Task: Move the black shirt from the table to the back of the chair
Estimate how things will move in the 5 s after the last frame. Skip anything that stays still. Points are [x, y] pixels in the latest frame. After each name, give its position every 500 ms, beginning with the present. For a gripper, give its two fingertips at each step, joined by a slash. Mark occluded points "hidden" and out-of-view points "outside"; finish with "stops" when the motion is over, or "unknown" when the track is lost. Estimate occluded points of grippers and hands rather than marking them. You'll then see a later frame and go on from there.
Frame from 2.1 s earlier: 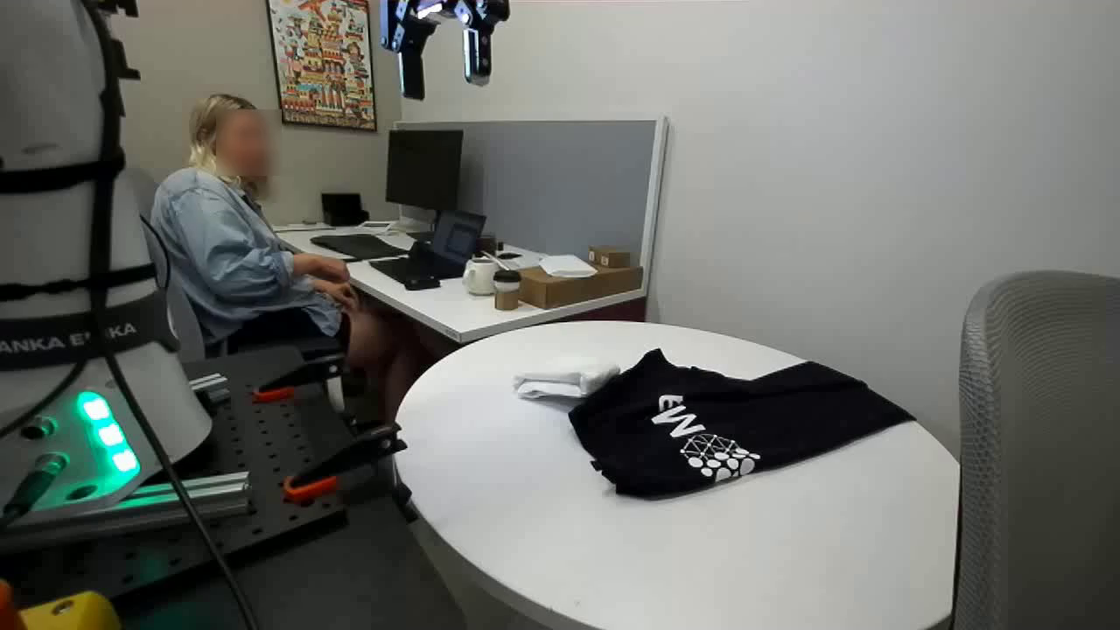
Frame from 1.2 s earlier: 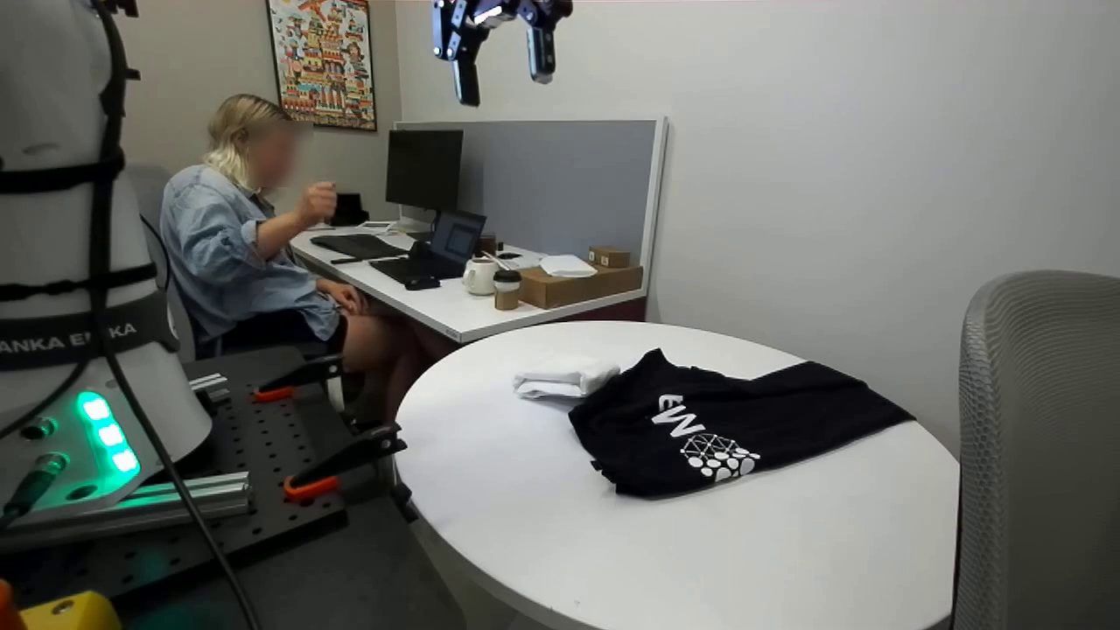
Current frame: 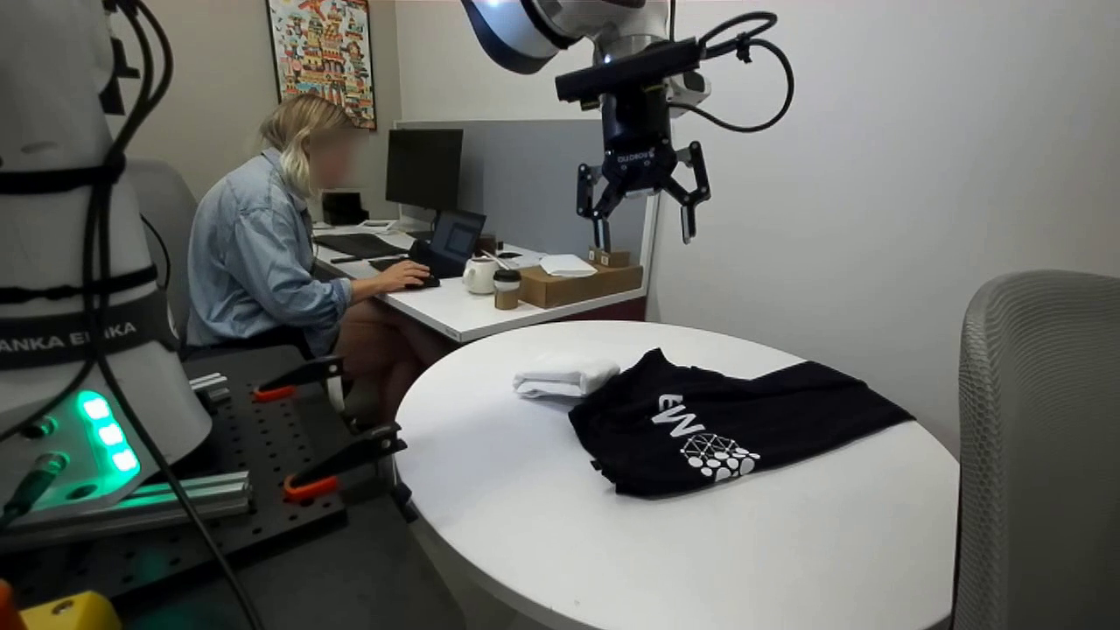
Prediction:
black shirt: [725, 423] [725, 423] [725, 423] [725, 423] [725, 423] [725, 424] [725, 427] [731, 419] [742, 404] [715, 349] [676, 263]
gripper: [688, 242]/[613, 254] [671, 301]/[603, 310] [677, 353]/[613, 361] [683, 397]/[621, 400] [662, 444]/[601, 440] [654, 475]/[593, 468] [632, 480]/[604, 477] [632, 454]/[629, 454] [670, 368]/[667, 367] [705, 214]/[701, 214] [704, 4]/[700, 6]

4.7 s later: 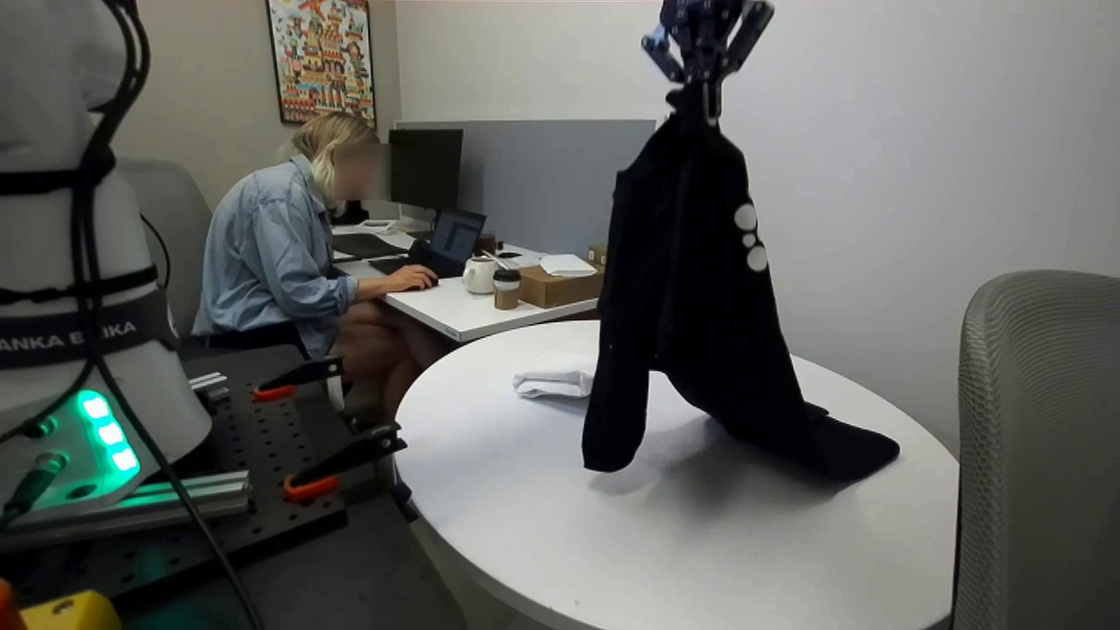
black shirt: [703, 317] [653, 217] [612, 188] [695, 182] [840, 218] [918, 283] [905, 281] [882, 261] [865, 240] [882, 249] [901, 270]
gripper: [711, 125]/[707, 126] outside outside outside outside outside outside outside outside outside outside

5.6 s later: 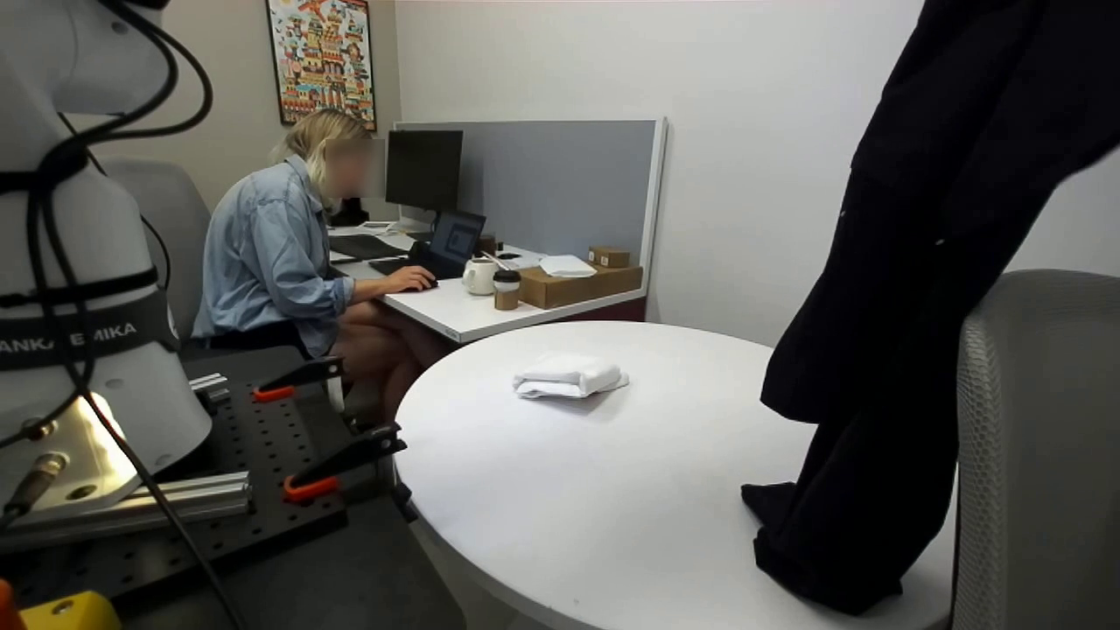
black shirt: [924, 294] [944, 310] [956, 339] [962, 379] [961, 418] [956, 453] stops
gripper: outside outside outside outside outside outside outside outside outside outside/[807, 23] [881, 52]/[801, 80]

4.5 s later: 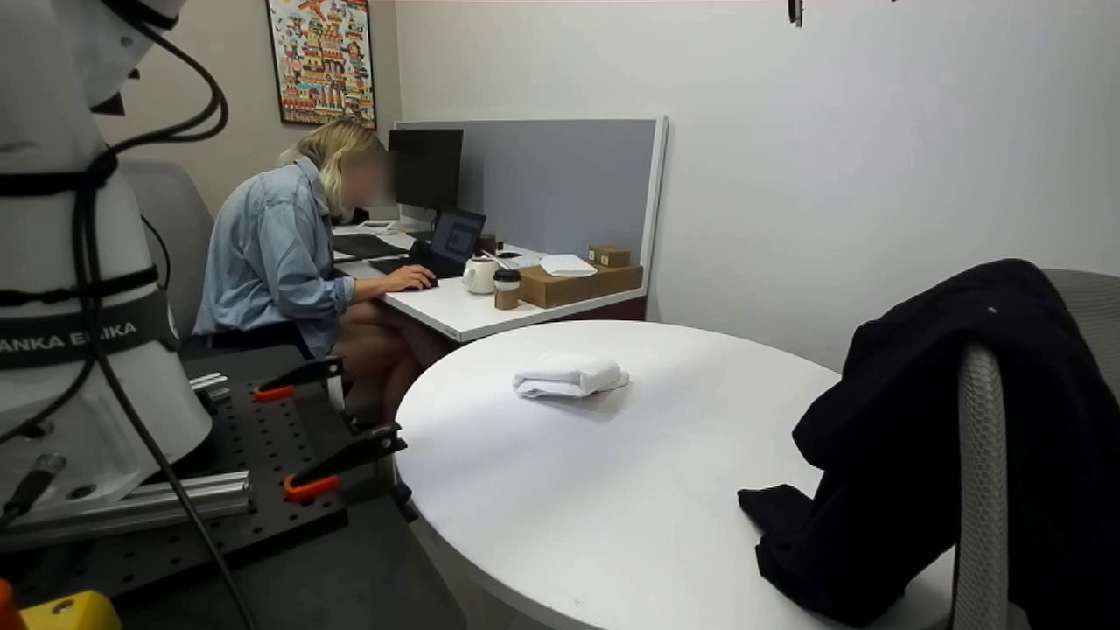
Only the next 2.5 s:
gripper: outside/[805, 25] [876, 58]/[798, 84] [855, 80]/[780, 102] [843, 153]/[779, 165] [826, 215]/[766, 221] [829, 228]/[768, 236]

